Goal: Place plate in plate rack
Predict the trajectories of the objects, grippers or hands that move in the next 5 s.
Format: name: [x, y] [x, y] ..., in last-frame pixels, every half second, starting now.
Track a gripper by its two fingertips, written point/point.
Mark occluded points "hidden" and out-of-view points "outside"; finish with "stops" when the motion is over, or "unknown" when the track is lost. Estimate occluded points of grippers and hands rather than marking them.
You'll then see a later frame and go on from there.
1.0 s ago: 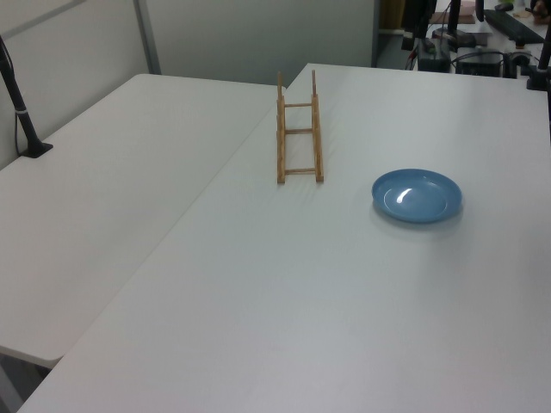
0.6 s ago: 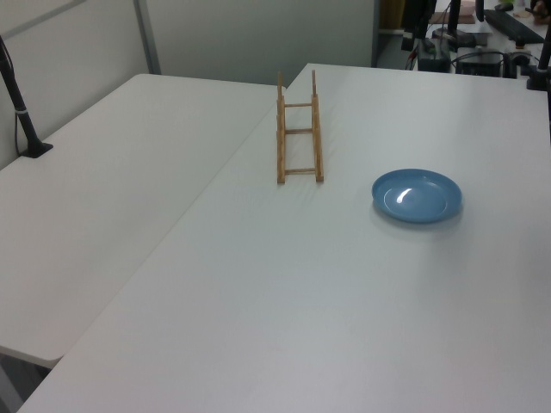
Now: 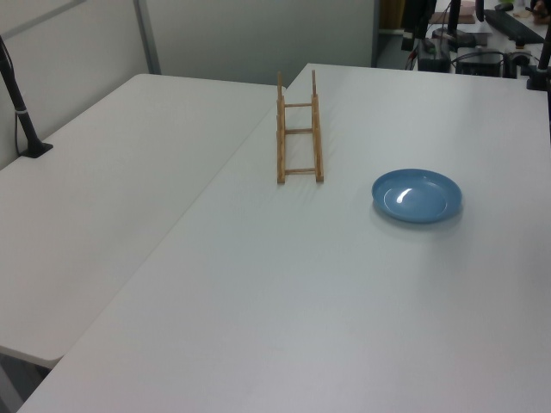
blue plate: [417, 195] [417, 195] [417, 195] [417, 195] [417, 195] [417, 195] [415, 193] [392, 187] [368, 141] [345, 80] [333, 39]
gripper: [419, 39]/[407, 50] [419, 39]/[407, 50] [425, 39]/[425, 54] [430, 63]/[430, 79] [414, 114]/[413, 131] [406, 150]/[405, 165] [405, 168]/[405, 179] [397, 168]/[396, 170] [379, 114]/[379, 115] [359, 44]/[359, 45] [354, 9]/[354, 10]

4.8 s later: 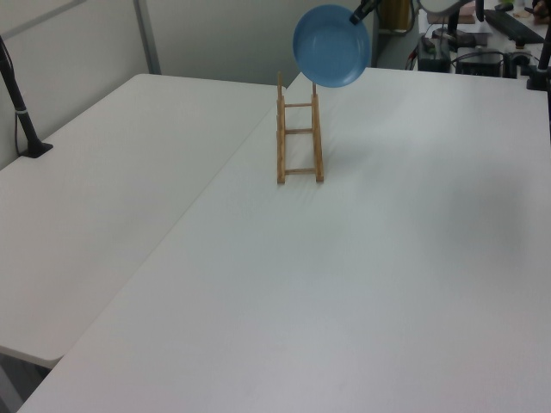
blue plate: [331, 46] [335, 30] [333, 18] [310, 28] [300, 39] [302, 54] [303, 71] stops
gripper: [354, 20]/[353, 21] outside outside [340, 9]/[339, 10] [330, 23]/[328, 24] [331, 34]/[329, 35] [333, 36]/[323, 43] [343, 2]/[313, 10] [359, 22]/[324, 22] [403, 52]/[363, 57] [420, 43]/[395, 55]

